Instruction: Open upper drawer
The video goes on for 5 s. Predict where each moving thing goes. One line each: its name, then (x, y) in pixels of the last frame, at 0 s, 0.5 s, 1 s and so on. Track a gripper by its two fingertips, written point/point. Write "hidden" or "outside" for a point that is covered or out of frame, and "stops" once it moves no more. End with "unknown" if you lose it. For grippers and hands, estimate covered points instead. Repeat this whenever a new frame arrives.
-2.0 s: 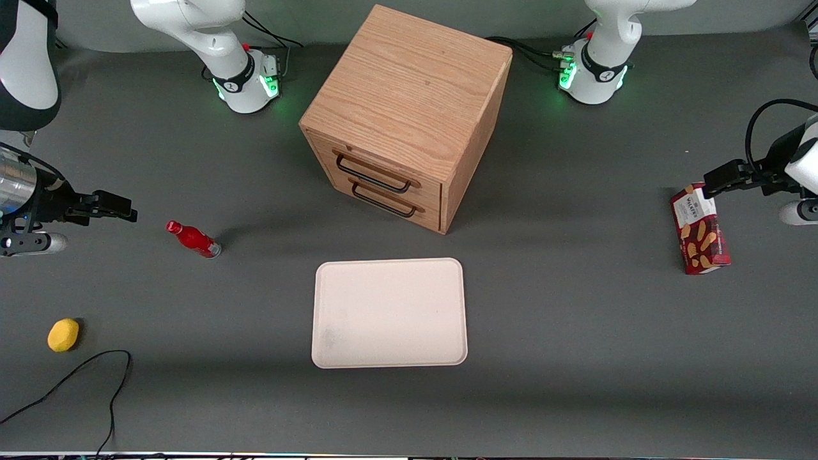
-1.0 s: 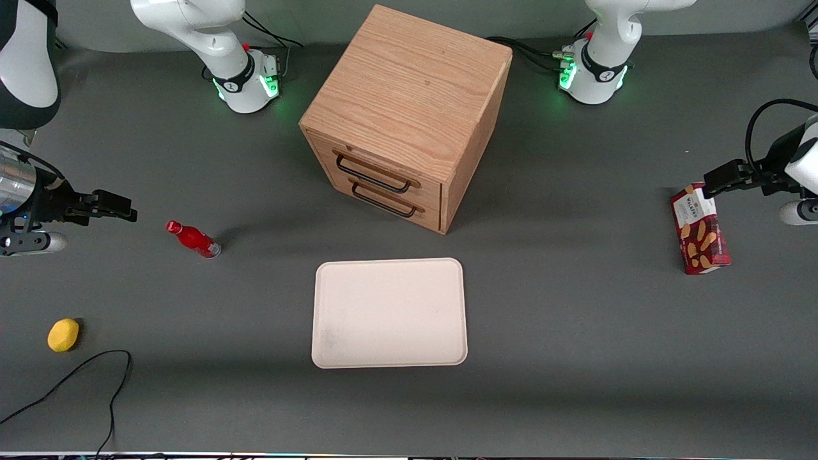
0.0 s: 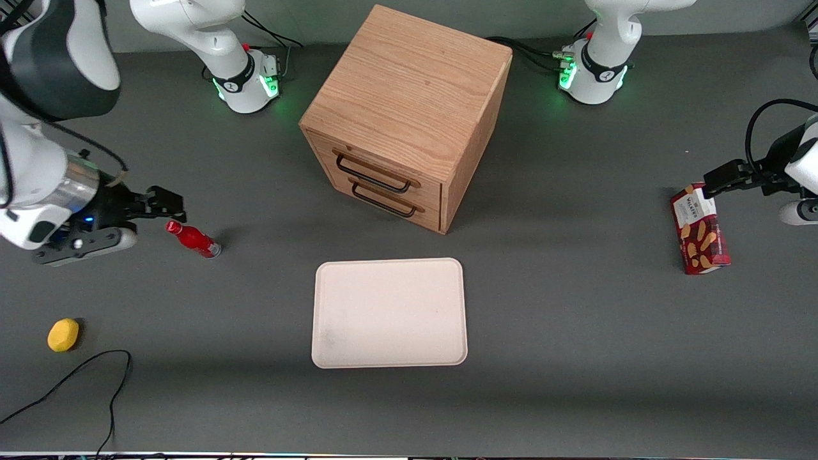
gripper: (138, 230)/(184, 218) (198, 228)/(236, 200) (254, 241)/(280, 206) (293, 226)/(315, 190) (322, 211)/(342, 174) (343, 212)/(362, 175) (351, 212)/(370, 176) (356, 208)/(374, 172) (357, 208)/(375, 173) stops

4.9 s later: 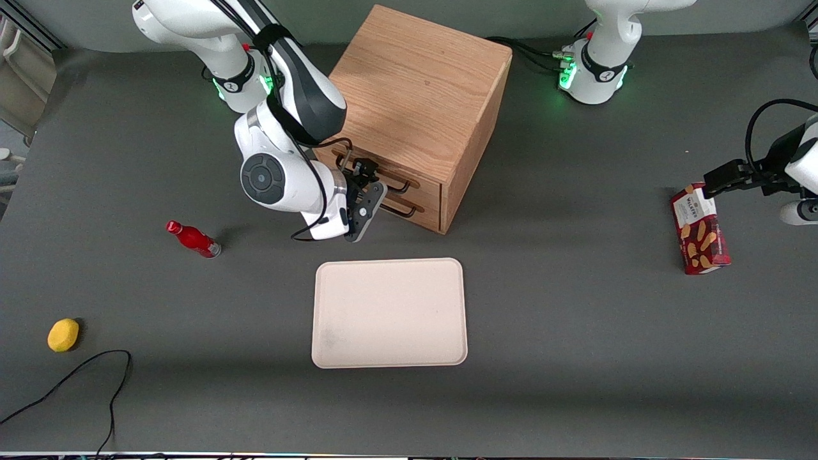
wooden upper drawer with black handle: (400, 123) (396, 131) (392, 138) (389, 144) (385, 152) (381, 160) (377, 168) (373, 174) (368, 184) (366, 189) (362, 195)
gripper: (356, 212)/(375, 179) (347, 221)/(367, 188) (340, 228)/(360, 195) (336, 236)/(357, 203) (335, 247)/(356, 214) (331, 254)/(353, 221) (324, 264)/(347, 231) (320, 271)/(342, 238) (307, 280)/(331, 248) (306, 286)/(330, 254) (303, 297)/(328, 265)

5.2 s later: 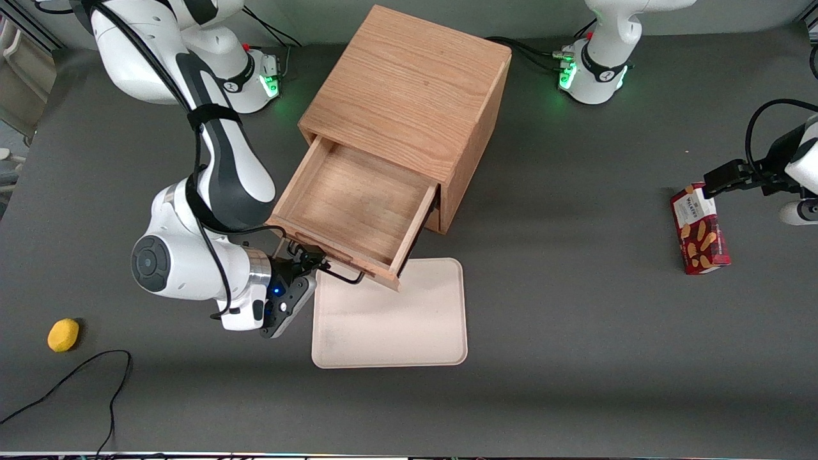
wooden upper drawer with black handle: (360, 198) (357, 205) (354, 210) (351, 217) (350, 220) stops
gripper: (302, 299)/(327, 266) (297, 306)/(322, 273) (293, 312)/(318, 280) (284, 317)/(310, 285) (282, 321)/(308, 289) (282, 322)/(308, 290) (279, 326)/(305, 293) (263, 327)/(290, 293) (213, 329)/(245, 295) (142, 306)/(180, 278) (117, 240)/(158, 230)

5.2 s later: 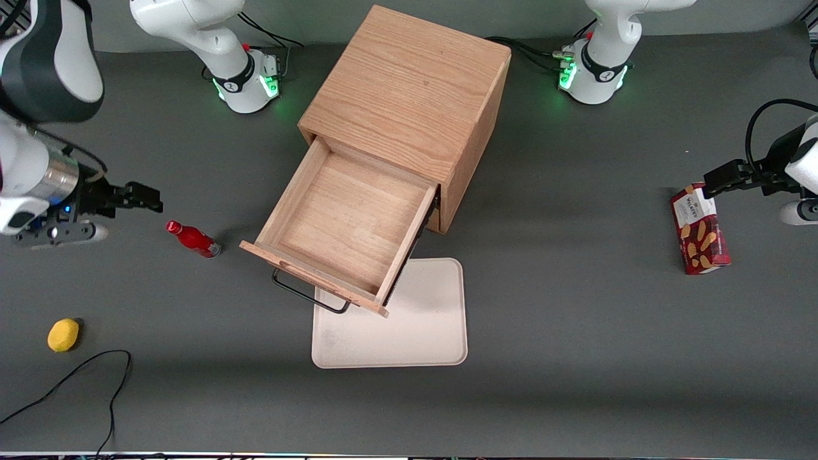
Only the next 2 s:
gripper: (116, 213)/(160, 208) (109, 187)/(152, 185) (90, 184)/(133, 185) (76, 182)/(120, 184) (71, 189)/(115, 191)

